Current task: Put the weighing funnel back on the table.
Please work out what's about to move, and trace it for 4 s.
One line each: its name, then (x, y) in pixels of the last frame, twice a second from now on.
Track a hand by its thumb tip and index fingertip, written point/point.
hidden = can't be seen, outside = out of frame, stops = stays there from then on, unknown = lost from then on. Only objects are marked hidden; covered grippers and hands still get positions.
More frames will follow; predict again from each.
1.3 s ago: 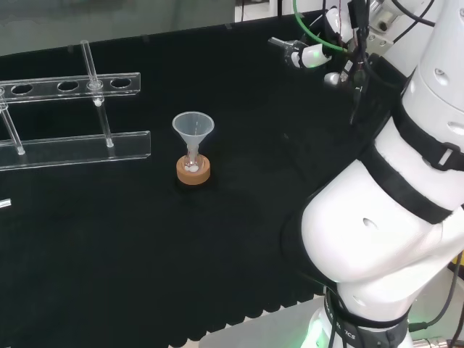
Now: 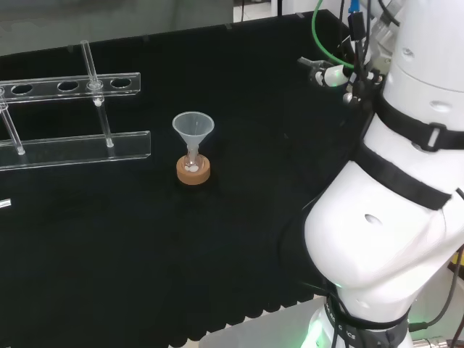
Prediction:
clear glass weighing funnel: (315, 66) (308, 87) (301, 109) (294, 130) (295, 134) (298, 138) (298, 142) stops
white robot hand: (346, 99)/(312, 77) (335, 119)/(304, 98) (325, 139)/(295, 119) (315, 159)/(287, 141) (319, 164)/(289, 144) (322, 166)/(288, 144) (320, 165)/(279, 141) (315, 141)/(262, 117) (302, 105)/(238, 81)

